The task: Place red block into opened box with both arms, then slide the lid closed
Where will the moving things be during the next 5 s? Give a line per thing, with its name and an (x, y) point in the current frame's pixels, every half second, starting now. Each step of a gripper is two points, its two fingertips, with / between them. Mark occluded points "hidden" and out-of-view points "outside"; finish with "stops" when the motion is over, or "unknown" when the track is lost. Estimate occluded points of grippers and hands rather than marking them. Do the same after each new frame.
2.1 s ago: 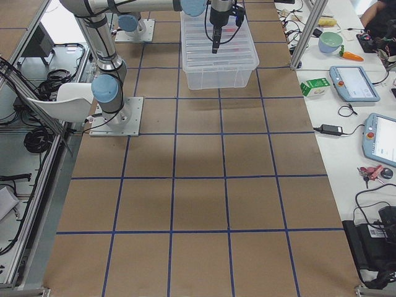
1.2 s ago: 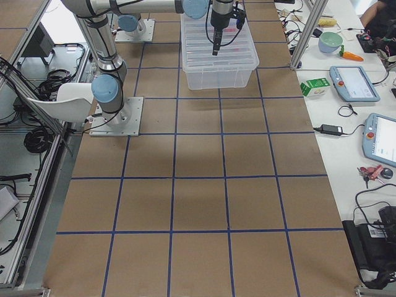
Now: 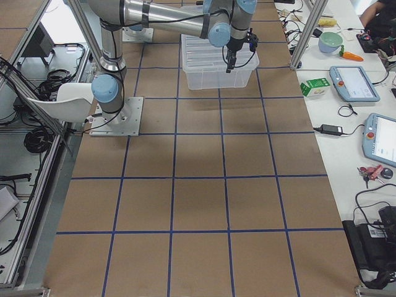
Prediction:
clear plastic box lid: (218, 36) (218, 36) (218, 36) (218, 36) (218, 37) (218, 39) (219, 44) (220, 48) (220, 52) (221, 56) (221, 58)
robot's left gripper: outside outside outside (209, 0)/(211, 5) (212, 6)/(213, 11) (213, 9)/(213, 14) (212, 11)/(213, 15) (213, 11)/(213, 15) (213, 13)/(214, 15) outside/(219, 0) outside
robot's right gripper: (228, 59)/(228, 72) (228, 63)/(228, 75) (228, 65)/(228, 77) (228, 66)/(228, 79) (229, 67)/(229, 79) (230, 69)/(231, 82) (231, 74)/(232, 87) (232, 79)/(233, 93) (233, 84)/(235, 99) (232, 89)/(235, 104) (232, 91)/(235, 105)

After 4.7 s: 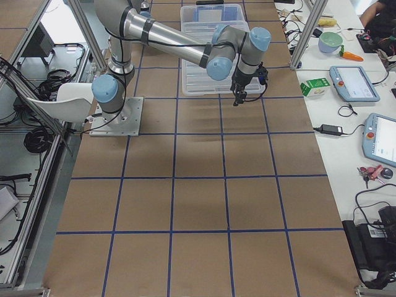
robot's left gripper: outside outside outside/(223, 2) (216, 17)/(217, 19) (212, 23)/(213, 25) (210, 26)/(211, 28) (208, 29)/(208, 32) (211, 24)/(212, 29) outside/(219, 6) outside outside
robot's right gripper: (232, 90)/(235, 105) (232, 91)/(235, 105) (232, 91)/(235, 106) (232, 92)/(235, 106) (232, 89)/(236, 103) (229, 76)/(232, 91) (228, 78)/(230, 92) (228, 89)/(230, 105) (227, 96)/(229, 112) (222, 99)/(223, 114) (221, 97)/(222, 113)

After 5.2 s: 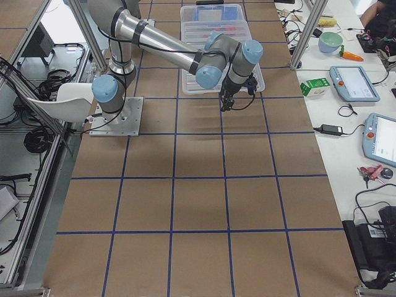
clear plastic box lid: (221, 55) (220, 48) (219, 41) (219, 37) stops
robot's right gripper: (221, 95)/(222, 110) (223, 84)/(222, 99) (222, 76)/(221, 90) (221, 74)/(220, 86) (221, 73)/(220, 85) (222, 72)/(220, 85) (225, 62)/(224, 75) (219, 46)/(217, 58) (217, 44)/(215, 56) (216, 43)/(214, 55) (215, 41)/(213, 54)

